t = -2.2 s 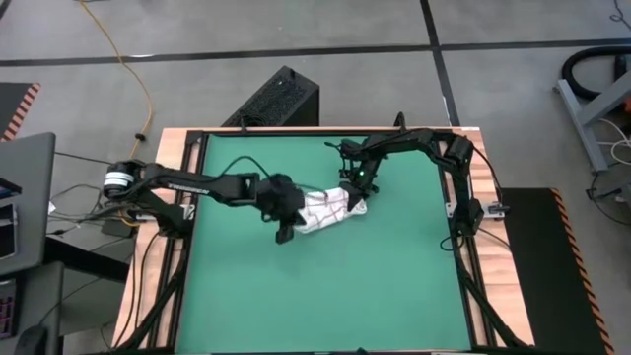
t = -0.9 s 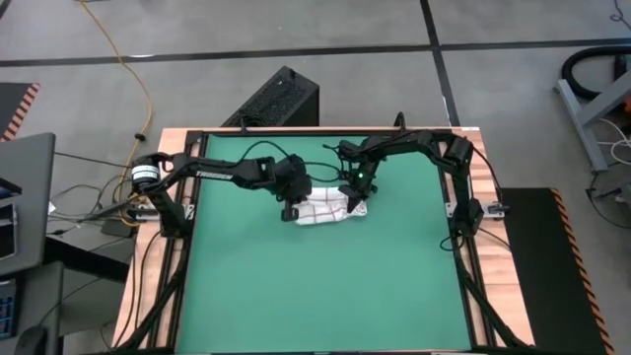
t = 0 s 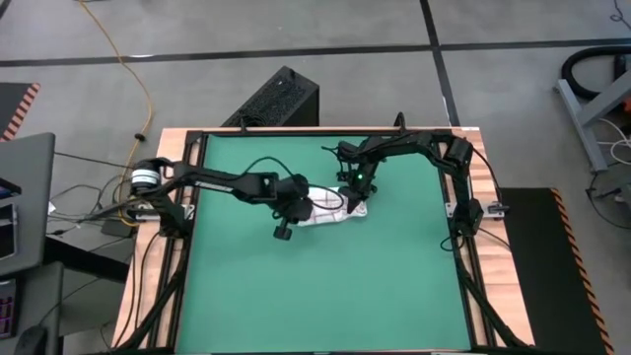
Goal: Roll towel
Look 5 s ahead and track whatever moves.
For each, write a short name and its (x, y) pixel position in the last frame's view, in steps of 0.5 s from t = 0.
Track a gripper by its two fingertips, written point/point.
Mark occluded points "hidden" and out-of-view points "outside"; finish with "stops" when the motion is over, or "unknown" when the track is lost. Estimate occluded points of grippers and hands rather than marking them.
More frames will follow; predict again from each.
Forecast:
white checked towel: (328, 206) (328, 202) (330, 201) (330, 194) (330, 188) (329, 188) (326, 190) stops
robot's left gripper: (308, 218)/(308, 218) (307, 200)/(307, 200) (307, 197)/(307, 197) (302, 199)/(302, 199) (301, 198)/(301, 198) (297, 198)/(297, 198) (292, 200)/(292, 200) stops
robot's right gripper: (347, 214)/(349, 214) (347, 215)/(349, 214) (347, 215)/(349, 214) (350, 198)/(351, 195) (355, 189)/(357, 182) (354, 180)/(353, 171) (342, 201)/(339, 189) (350, 196)/(350, 187) (357, 196)/(359, 188) (363, 181)/(366, 173) (345, 195)/(343, 185)

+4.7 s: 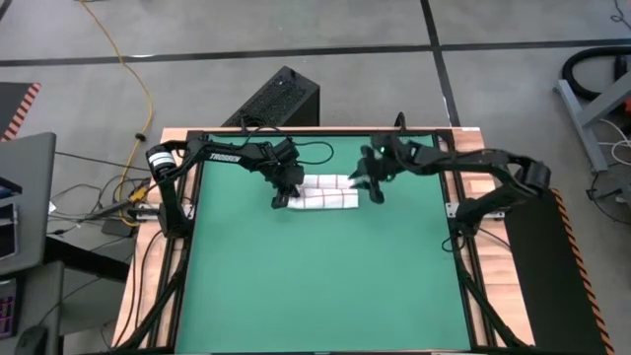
white checked towel: (323, 192) (323, 192) (317, 191) (317, 191) (317, 191) (317, 191) (317, 190) (317, 190) (317, 189) (315, 202) (317, 206)
robot's left gripper: (290, 200)/(290, 200) (291, 200)/(291, 200) (285, 192)/(285, 192) (303, 183)/(303, 183) (295, 195)/(295, 195) (291, 200)/(291, 200) (291, 202)/(291, 202) (290, 204)/(290, 204) (289, 206)/(289, 206) (290, 218)/(290, 218) (289, 225)/(289, 225)
robot's right gripper: (349, 185)/(348, 176) (346, 198)/(344, 192) (345, 205)/(345, 202) (344, 204)/(344, 201) (343, 203)/(342, 200) (341, 188)/(341, 185) (341, 207)/(336, 192) (344, 211)/(340, 198) (344, 203)/(343, 195) (348, 211)/(348, 210) (346, 203)/(346, 203)

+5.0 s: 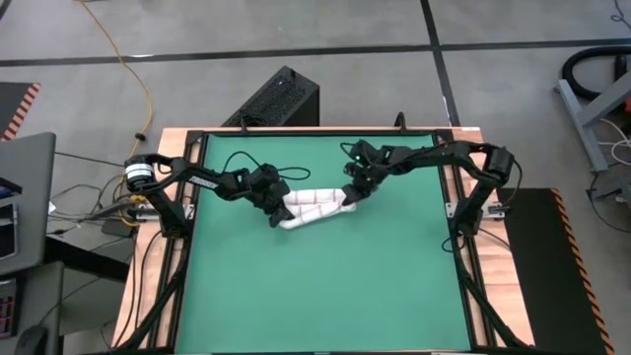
white checked towel: (317, 206) (321, 201) (324, 199) (323, 201) (322, 202) (317, 205) (316, 196) (318, 187) stops
robot's left gripper: (289, 225)/(289, 225) (289, 229)/(289, 229) (299, 192)/(299, 192) (306, 196)/(306, 196) (296, 217)/(296, 217) (291, 226)/(291, 226) (289, 232)/(289, 232) (287, 206)/(287, 206) (314, 153)/(314, 153) (309, 175)/(309, 175) (312, 169)/(312, 169)
robot's right gripper: (346, 203)/(346, 203) (348, 204)/(349, 204) (349, 204)/(350, 204) (349, 204)/(350, 204) (351, 197)/(351, 197) (344, 195)/(345, 195) stops

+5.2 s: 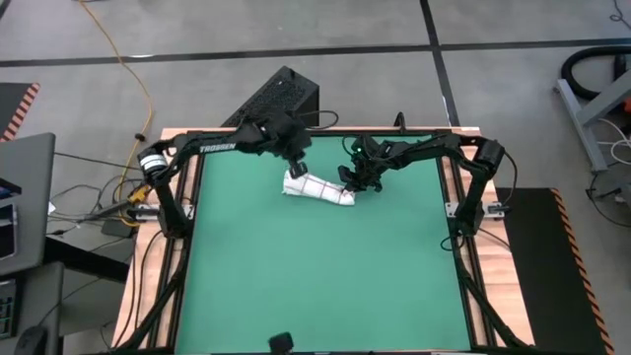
white checked towel: (317, 188) (315, 188) (314, 196) (315, 206) (321, 209) stops
robot's left gripper: (309, 154)/(309, 154) (304, 170)/(304, 170) (294, 187)/(294, 187) (299, 210)/(299, 210) (303, 222)/(303, 222) (298, 225)/(298, 225) (299, 223)/(299, 223) (299, 223)/(299, 223) (294, 217)/(294, 217) (317, 191)/(317, 191) (309, 210)/(309, 210)
robot's right gripper: (345, 194)/(346, 194) (343, 193)/(344, 193) (343, 193)/(343, 193) (342, 192)/(343, 193) (338, 185)/(340, 185) (343, 174)/(346, 174) (335, 173)/(337, 172) (329, 188)/(329, 188) (343, 203)/(344, 202) stops

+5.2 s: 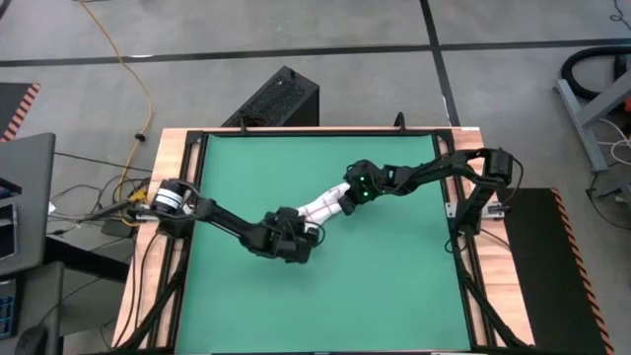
white checked towel: (320, 209) (319, 213) (318, 222) (315, 219) (315, 219) (314, 218) (314, 219) stops
robot's left gripper: (306, 218)/(306, 218) (296, 226)/(296, 226) (291, 219)/(291, 219) (293, 217)/(293, 217) (299, 216)/(299, 216) (292, 208)/(292, 208) (288, 213)/(288, 213) (286, 230)/(286, 230) (285, 226)/(285, 226) (278, 206)/(278, 206) (266, 193)/(266, 193)
robot's right gripper: (341, 202)/(342, 201) (338, 192)/(339, 192) (324, 204)/(325, 203) (339, 202)/(339, 201) (335, 212)/(336, 211) (338, 217)/(338, 216) (337, 218)/(338, 217) (338, 218)/(339, 217) (337, 217)/(337, 216) (334, 202)/(335, 200) (365, 177)/(366, 175)

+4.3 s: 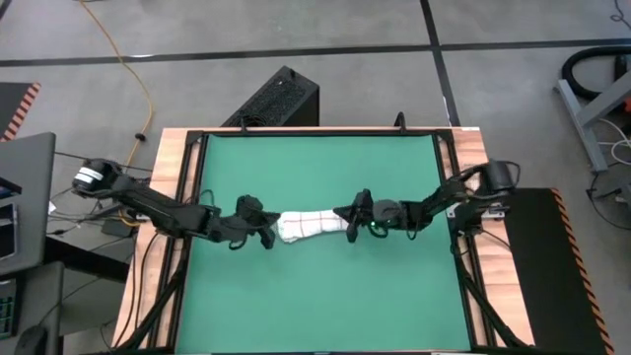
robot's left gripper: (282, 216)/(282, 216) (267, 189)/(267, 189) (265, 199)/(265, 199) (246, 185)/(246, 185) (237, 185)/(237, 185) (244, 190)/(244, 190) (244, 194)/(244, 194) (247, 203)/(247, 203) stops
robot's right gripper: (333, 212)/(334, 211) (352, 180)/(352, 179) (380, 173)/(381, 172) (412, 156)/(413, 155) (409, 169)/(410, 168) (400, 182)/(400, 181) (396, 189)/(397, 187) stops

